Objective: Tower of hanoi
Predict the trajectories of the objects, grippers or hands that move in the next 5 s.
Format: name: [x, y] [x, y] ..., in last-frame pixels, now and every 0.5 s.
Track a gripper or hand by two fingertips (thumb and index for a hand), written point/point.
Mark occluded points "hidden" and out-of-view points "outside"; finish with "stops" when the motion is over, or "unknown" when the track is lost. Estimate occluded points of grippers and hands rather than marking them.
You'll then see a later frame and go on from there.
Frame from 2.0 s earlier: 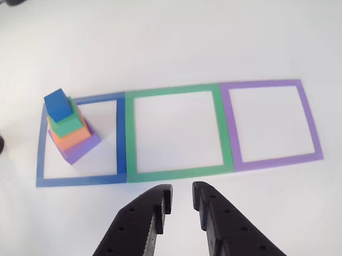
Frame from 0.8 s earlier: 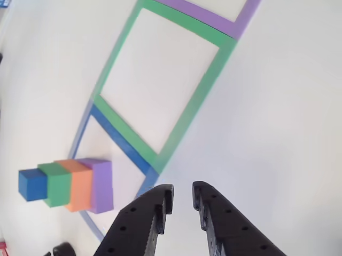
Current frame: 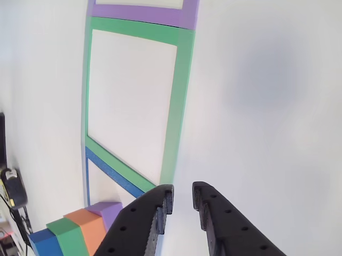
blue cube: [46, 245] [53, 249] [60, 252] [63, 253] stops
green block: [68, 239] [75, 243] [81, 245] [83, 247] stops
orange block: [87, 233] [94, 235] [100, 238] [102, 240] stops
purple block: [107, 226] [115, 228] [122, 231] [125, 233] stops

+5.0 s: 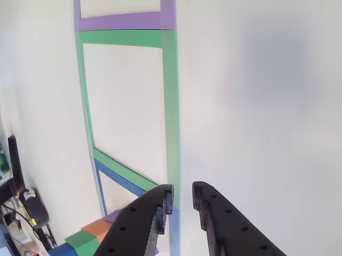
human hand: outside outside outside [57, 255]/[16, 210] [101, 249]/[84, 223] [117, 242]/[102, 227] [121, 236]/[102, 226] [119, 233]/[103, 221] [109, 240]/[95, 225] [91, 252]/[84, 234] [75, 255]/[83, 243]

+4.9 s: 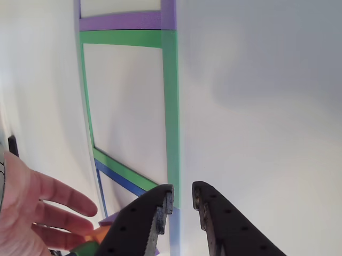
blue cube: [70, 255] [67, 254] [68, 255] [69, 255] [69, 255] hidden hidden [41, 250] hidden hidden hidden
green block: [87, 253] [86, 251] [86, 251] [86, 251] [86, 251] hidden hidden [64, 246] hidden hidden hidden
orange block: [105, 244] [105, 244] [105, 244] [105, 244] hidden hidden hidden [88, 240] hidden hidden hidden
purple block: [126, 235] [126, 235] [126, 235] [126, 235] [126, 235] [122, 233] [111, 229] [105, 227] hidden hidden hidden
human hand: [72, 255]/[84, 244] [89, 255]/[77, 238] [74, 255]/[67, 241] [86, 245]/[74, 231] [119, 234]/[97, 218] [120, 236]/[98, 220] [116, 231]/[93, 212] [114, 228]/[90, 208] outside outside outside

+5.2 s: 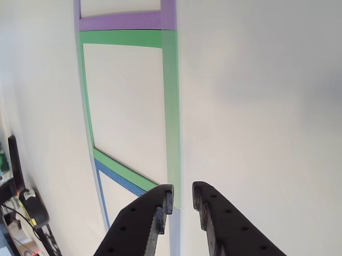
blue cube: hidden hidden hidden hidden hidden hidden hidden hidden hidden [198, 105] [165, 120]
green block: hidden hidden hidden hidden hidden hidden hidden hidden hidden [199, 117] [167, 133]
orange block: hidden hidden hidden hidden hidden hidden hidden hidden hidden [200, 129] [167, 145]
purple block: hidden hidden hidden hidden hidden hidden hidden [250, 20] [230, 68] [209, 116] [169, 152]
black robot gripper: [173, 185]/[194, 182] [173, 185]/[194, 182] [173, 185]/[194, 182] [173, 185]/[194, 182] [173, 185]/[194, 182] [173, 185]/[194, 182] [173, 185]/[194, 182] [173, 185]/[194, 182] [173, 185]/[194, 182] [173, 185]/[194, 182] [162, 184]/[194, 182]

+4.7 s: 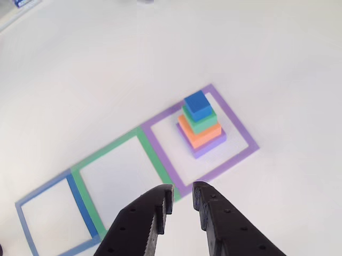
blue cube: [198, 105] [143, 131] [99, 147] [122, 171] [130, 180] [131, 199] [138, 215] [155, 206] [166, 205] [166, 204] [168, 202]
green block: [199, 117] [145, 143] [106, 164] [128, 195] [136, 207] [137, 225] [144, 240] [159, 234] [168, 235] [170, 235] [182, 235]
orange block: [200, 129] [145, 156] [110, 183] [130, 215] [137, 228] [137, 242] [141, 254] [154, 251] [162, 251] [162, 251] [175, 249]
purple block: [201, 135] [147, 163] [114, 194] [135, 230] [142, 243] hidden hidden [152, 255] [160, 255] [160, 255] hidden
black robot gripper: [173, 185]/[194, 182] [155, 183]/[194, 182] [36, 194]/[194, 182] [15, 197]/[194, 182] [15, 197]/[194, 182] [15, 197]/[194, 182] [17, 197]/[194, 182] [32, 193]/[194, 182] [81, 185]/[194, 182] [124, 183]/[195, 182] [137, 183]/[196, 182]

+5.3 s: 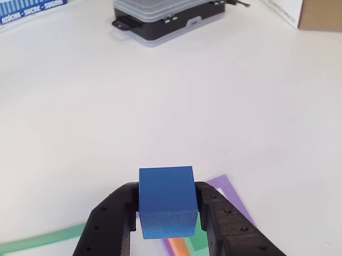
blue cube: [168, 202] [168, 202] [168, 202] [168, 202] [168, 202] [168, 202] [168, 202] [167, 205] [160, 239] hidden [89, 165]
green block: [196, 235] [229, 159] [256, 127] [289, 125] [321, 123] hidden hidden hidden hidden [306, 182] [216, 97]
orange block: [192, 245] [224, 169] [249, 137] [279, 140] [312, 150] [336, 145] hidden hidden [338, 179] [293, 203] [211, 113]
purple block: [188, 252] [222, 175] [246, 143] [273, 149] [305, 167] [327, 170] [335, 167] [338, 157] [333, 202] [282, 215] [208, 121]
black robot gripper: [137, 183]/[196, 182] [137, 183]/[196, 182] [137, 183]/[196, 182] [137, 183]/[196, 182] [137, 183]/[196, 182] [137, 183]/[196, 182] [137, 183]/[196, 182] [126, 183]/[195, 182] [85, 185]/[194, 182] [131, 183]/[194, 182] [171, 185]/[194, 182]

